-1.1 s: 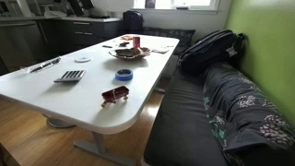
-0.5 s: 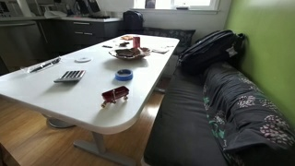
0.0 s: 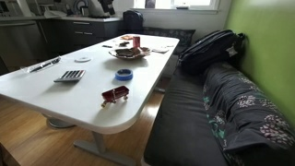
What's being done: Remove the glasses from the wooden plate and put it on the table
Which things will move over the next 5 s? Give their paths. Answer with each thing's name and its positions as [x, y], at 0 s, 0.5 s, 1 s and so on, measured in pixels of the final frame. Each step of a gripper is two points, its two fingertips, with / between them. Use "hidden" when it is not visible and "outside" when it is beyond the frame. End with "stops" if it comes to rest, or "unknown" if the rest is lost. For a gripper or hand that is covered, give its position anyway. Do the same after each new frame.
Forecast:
dark sunglasses: [125, 53] [125, 53] [125, 53] [125, 53] [125, 53] [125, 53] [125, 53] [125, 53] [125, 52] [125, 49] [124, 41]
gripper: [113, 15]/[108, 13] [119, 18]/[114, 15] [125, 17]/[120, 14] [129, 36]/[125, 30] [128, 41]/[123, 35] [128, 48]/[126, 43] [129, 52]/[128, 46] [132, 54]/[131, 48] [134, 55]/[134, 52] [134, 48]/[134, 48] [134, 41]/[133, 40]

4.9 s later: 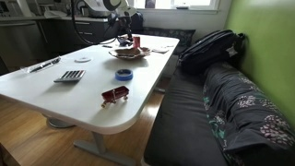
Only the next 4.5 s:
dark sunglasses: [124, 41] [124, 40] [109, 47] [93, 55] [83, 63] [76, 71] [69, 79] [69, 82] [75, 86] [80, 91]
gripper: [132, 42]/[132, 41] [133, 41]/[134, 40] [120, 49]/[121, 49] [98, 63]/[100, 63] [94, 62]/[97, 62] [77, 71]/[80, 71] [68, 82]/[70, 82] [72, 86]/[75, 86] [80, 91]/[83, 91] [78, 93]/[91, 93]

